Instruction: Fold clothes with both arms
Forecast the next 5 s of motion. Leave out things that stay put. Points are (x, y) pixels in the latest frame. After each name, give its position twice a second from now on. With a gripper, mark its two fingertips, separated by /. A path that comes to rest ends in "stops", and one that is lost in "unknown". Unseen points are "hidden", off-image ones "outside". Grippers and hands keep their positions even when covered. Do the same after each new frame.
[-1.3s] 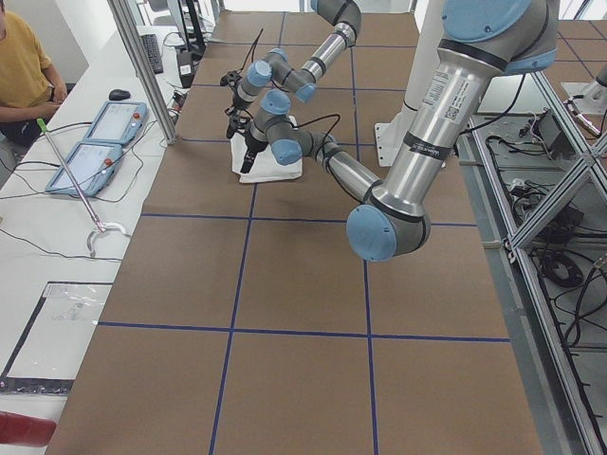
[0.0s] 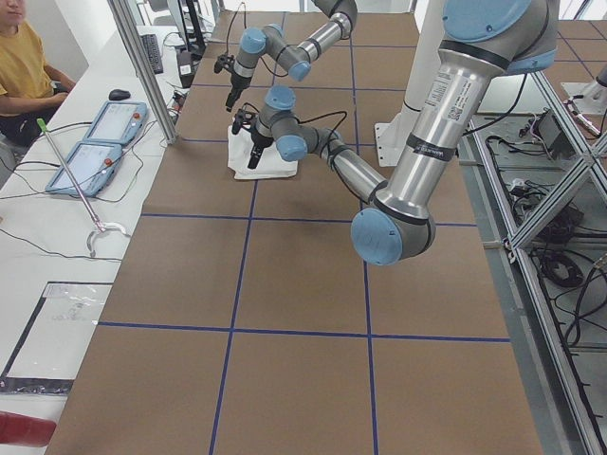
robot's left gripper: (250, 167)/(257, 148) (262, 175)/(274, 157) (252, 223)/(271, 203) (265, 292)/(277, 263) (281, 312)/(291, 279) (288, 317)/(297, 284) (289, 321)/(298, 288) (295, 324)/(302, 290) stops
robot's right gripper: (229, 111)/(237, 99) (249, 76)/(252, 64) (274, 31)/(271, 21) (306, 17)/(305, 8) (317, 13)/(317, 5) stops

